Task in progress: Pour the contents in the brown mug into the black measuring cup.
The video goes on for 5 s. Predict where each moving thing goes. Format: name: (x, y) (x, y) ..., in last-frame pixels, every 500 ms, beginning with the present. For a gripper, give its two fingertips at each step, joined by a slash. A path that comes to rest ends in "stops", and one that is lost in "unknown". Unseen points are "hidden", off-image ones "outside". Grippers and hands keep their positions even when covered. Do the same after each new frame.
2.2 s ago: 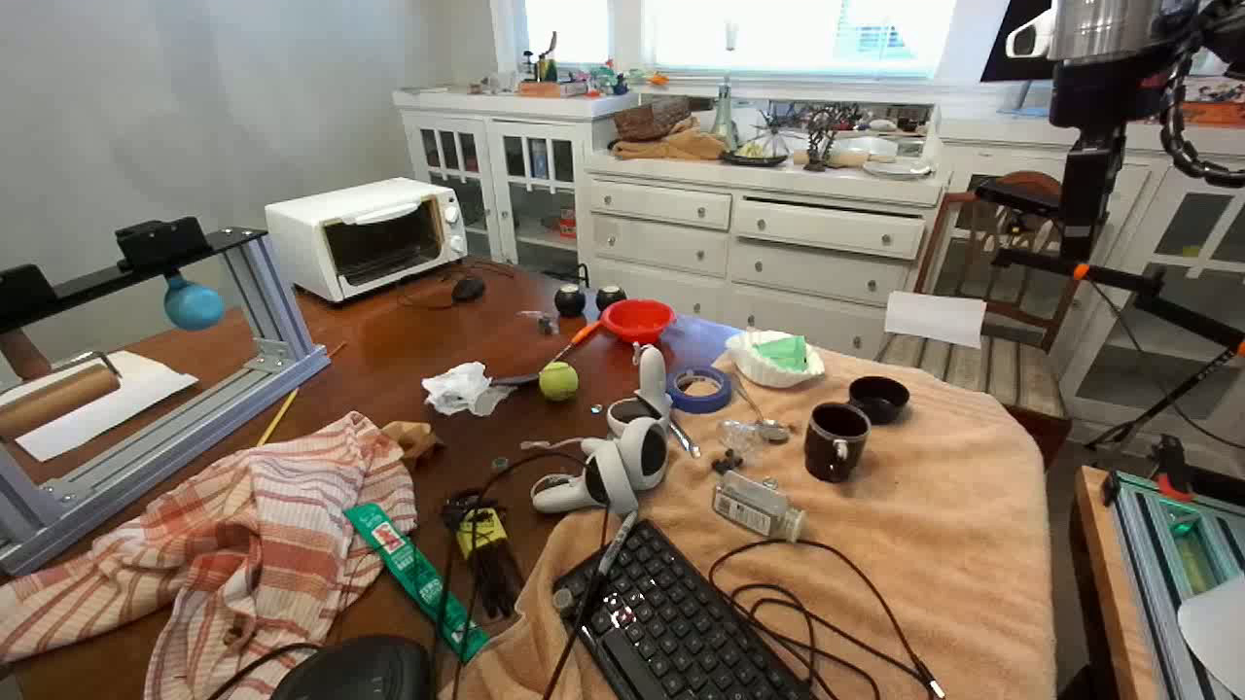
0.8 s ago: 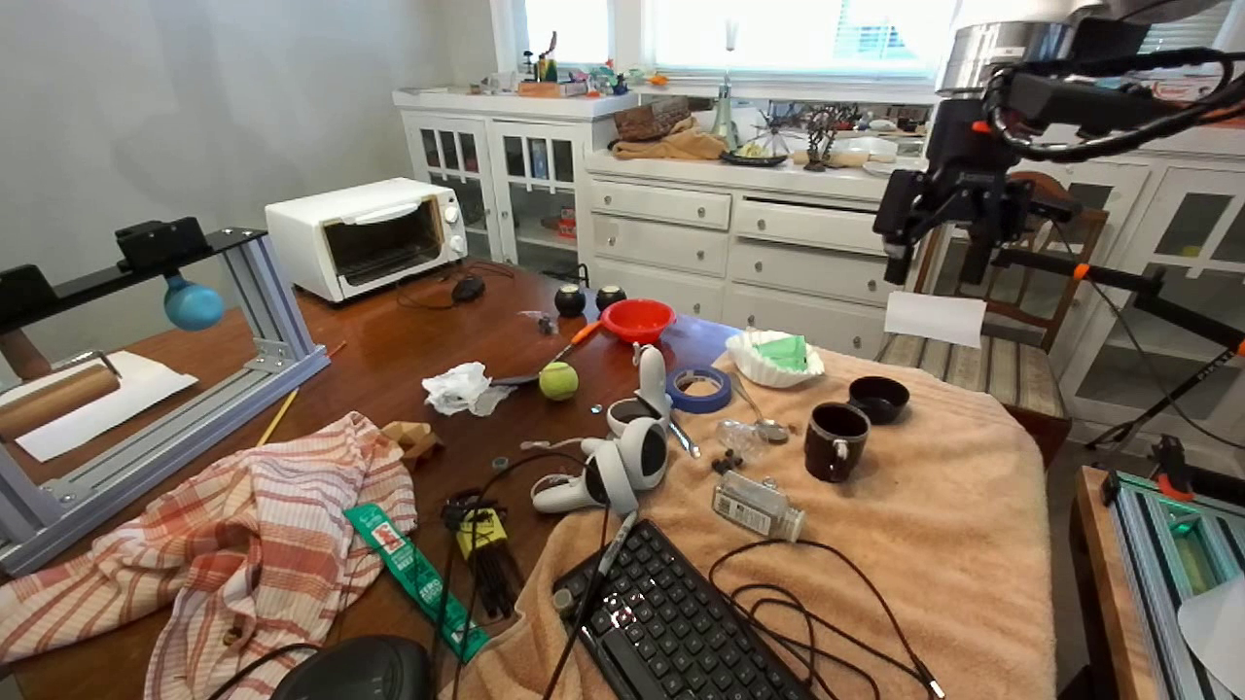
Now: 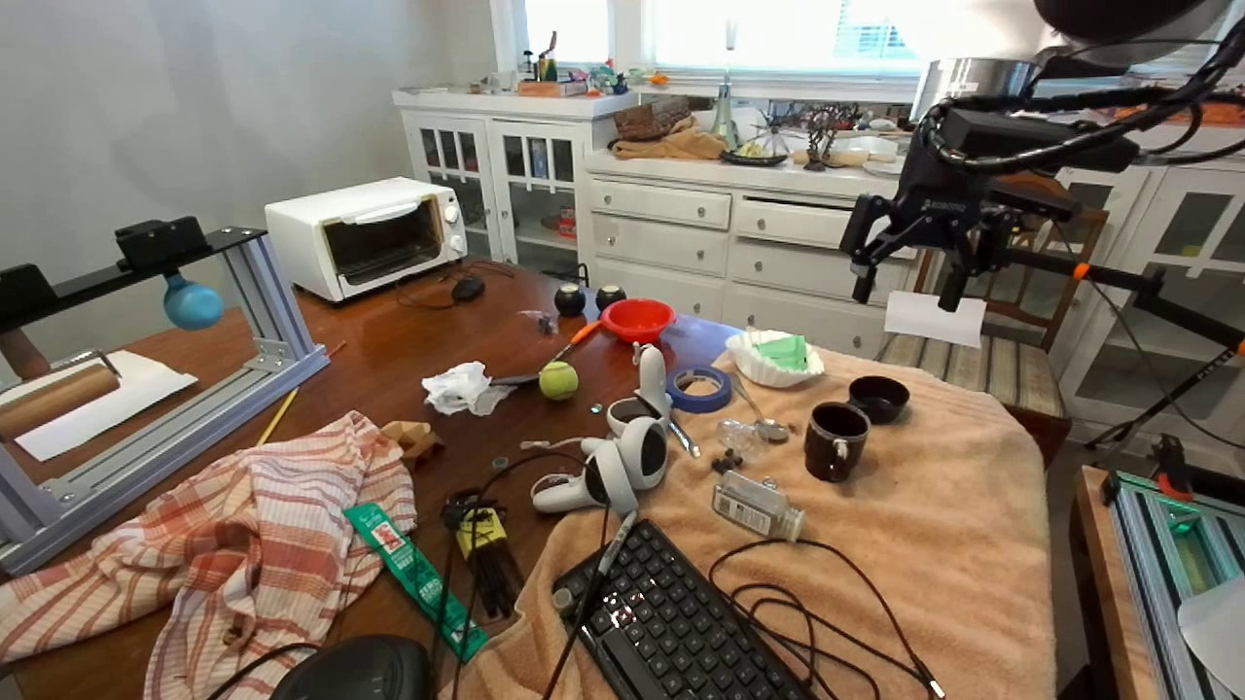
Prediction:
gripper: (943, 309)/(864, 303) (936, 384)/(852, 377) (900, 416)/(823, 411) (886, 426)/(810, 422) (878, 445)/(801, 435) (898, 458)/(821, 450) (902, 461)/(826, 455) (884, 459)/(825, 455) (855, 457)/(833, 456) (848, 460)/(834, 460) (847, 443)/(833, 442)

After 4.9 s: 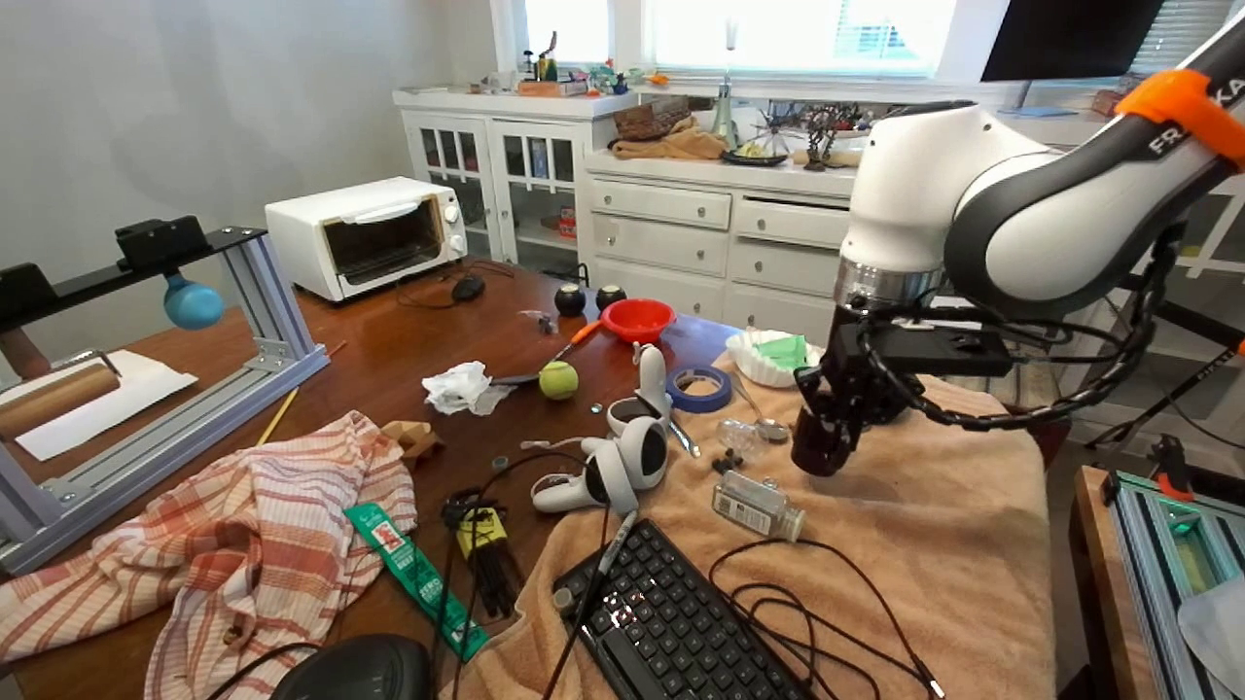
brown mug: (823, 436) (816, 412) (823, 405) (836, 405) (833, 387) (829, 369) (824, 359) (814, 372) (809, 385) (818, 394) (831, 388)
gripper: (846, 446)/(832, 446) (845, 417)/(831, 414) (845, 414)/(831, 410) (866, 405)/(853, 399) (862, 378)/(850, 371) (848, 366)/(838, 357) (837, 361)/(829, 351) (827, 375)/(820, 365) (822, 396)/(815, 386) (837, 405)/(829, 395) (855, 396)/(847, 386)

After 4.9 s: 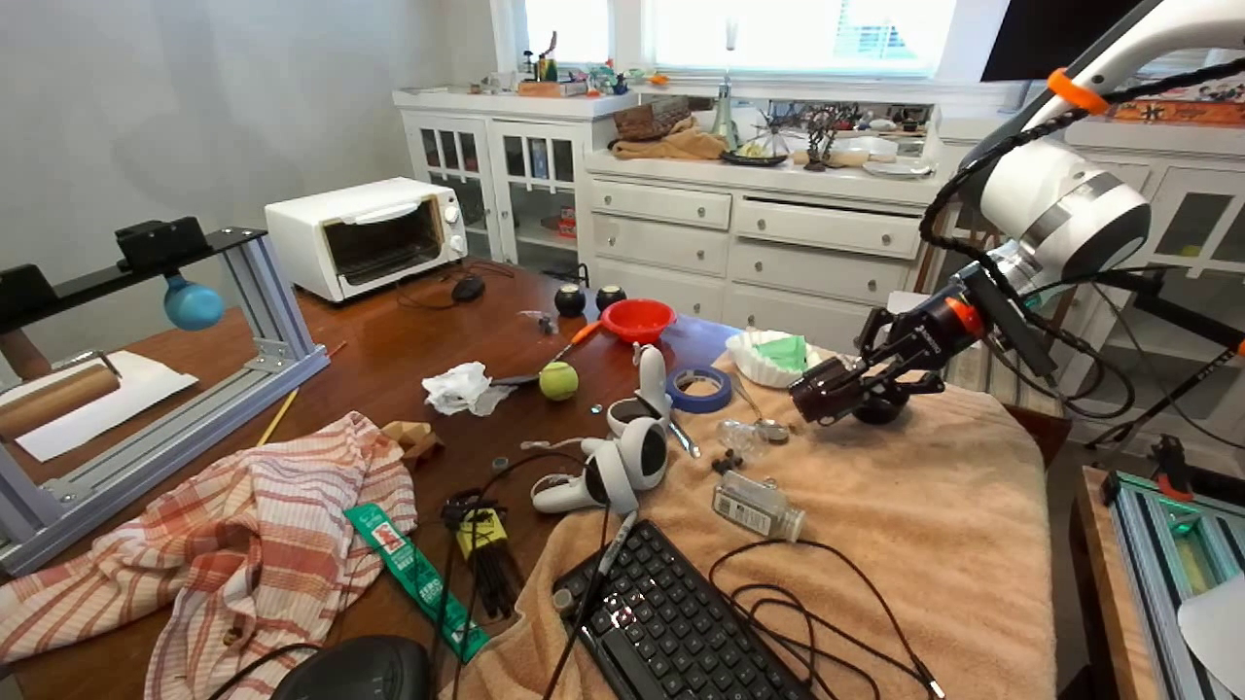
brown mug: (829, 391) (839, 381) (846, 373) (845, 374) (848, 371) (856, 361) (865, 359) (874, 357) stops
gripper: (850, 398)/(842, 388) (864, 389)/(857, 379) (872, 382)/(865, 371) (872, 382)/(865, 372) (877, 380)/(871, 370) (889, 367)/(884, 356) (901, 368)/(896, 356) (914, 365)/(910, 354) (918, 364)/(915, 352) stops

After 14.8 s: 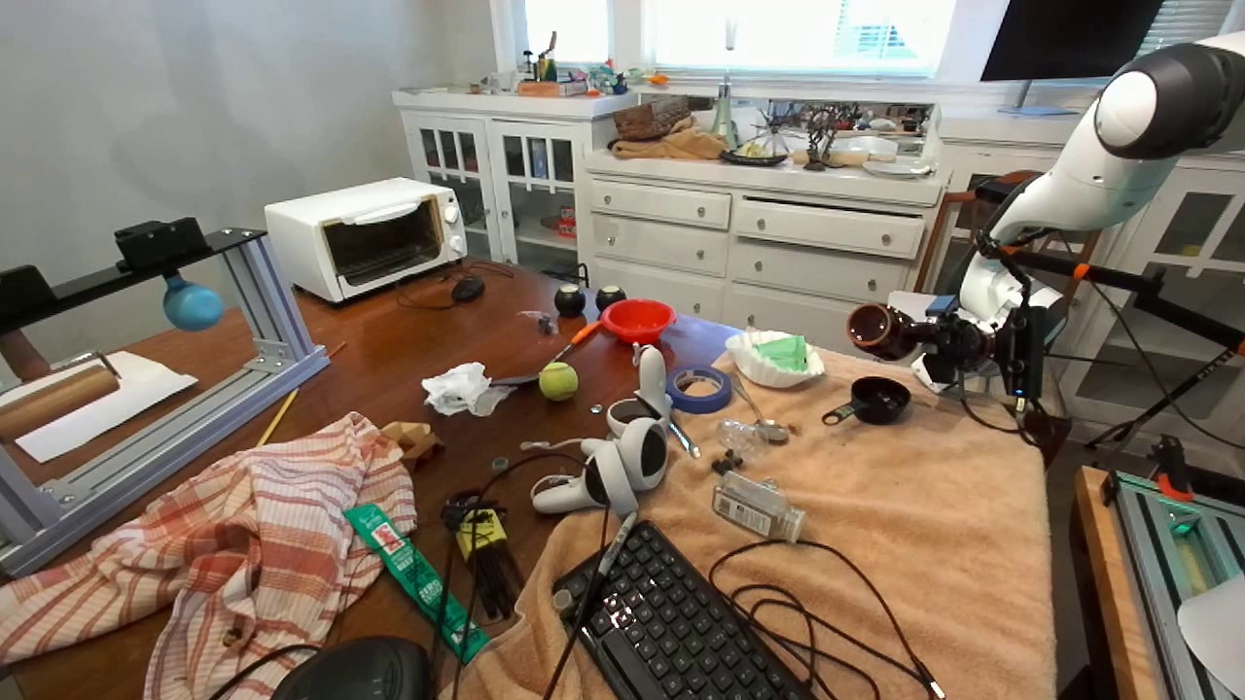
brown mug: (881, 331) (889, 328) (896, 323) (904, 319) (906, 315) (903, 319) (900, 323) (889, 332) (880, 328) (884, 325) (895, 329)
gripper: (923, 341)/(924, 330) (933, 340)/(934, 328) (940, 336)/(942, 324) (947, 331)/(949, 320) (951, 330)/(953, 318) (948, 331)/(949, 319) (945, 335)/(946, 323) (931, 343)/(931, 331) (920, 341)/(918, 330) (907, 332)/(901, 323) (913, 348)/(904, 342)

